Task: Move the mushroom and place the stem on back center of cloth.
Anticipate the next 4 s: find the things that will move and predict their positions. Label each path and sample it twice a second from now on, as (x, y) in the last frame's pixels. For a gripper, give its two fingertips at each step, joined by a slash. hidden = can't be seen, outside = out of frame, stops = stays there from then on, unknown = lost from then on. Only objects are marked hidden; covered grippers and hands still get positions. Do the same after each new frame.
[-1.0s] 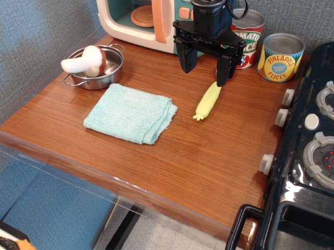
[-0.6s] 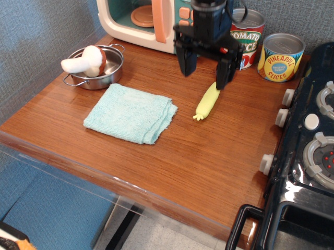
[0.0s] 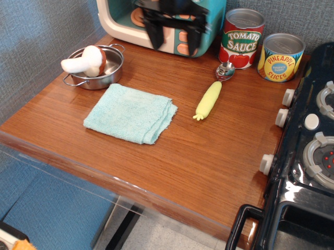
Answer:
white and brown toy mushroom: (88, 62) (88, 62) (88, 63) (92, 63) (89, 64) (96, 67) (112, 36) (167, 47) (183, 60)
small steel pot: (95, 67) (95, 67) (95, 67) (97, 67) (101, 68) (109, 75) (112, 76) stops
light blue folded cloth: (130, 114) (130, 114) (130, 114) (130, 114) (130, 114) (135, 122) (139, 129) stops
black robot gripper: (157, 49)/(192, 56) (110, 51)/(141, 57) (63, 53)/(90, 57) (69, 61)/(93, 66) (72, 61)/(88, 66) (81, 63)/(91, 66) (97, 31)/(108, 34) (156, 40)/(164, 43) (176, 45)/(187, 50)

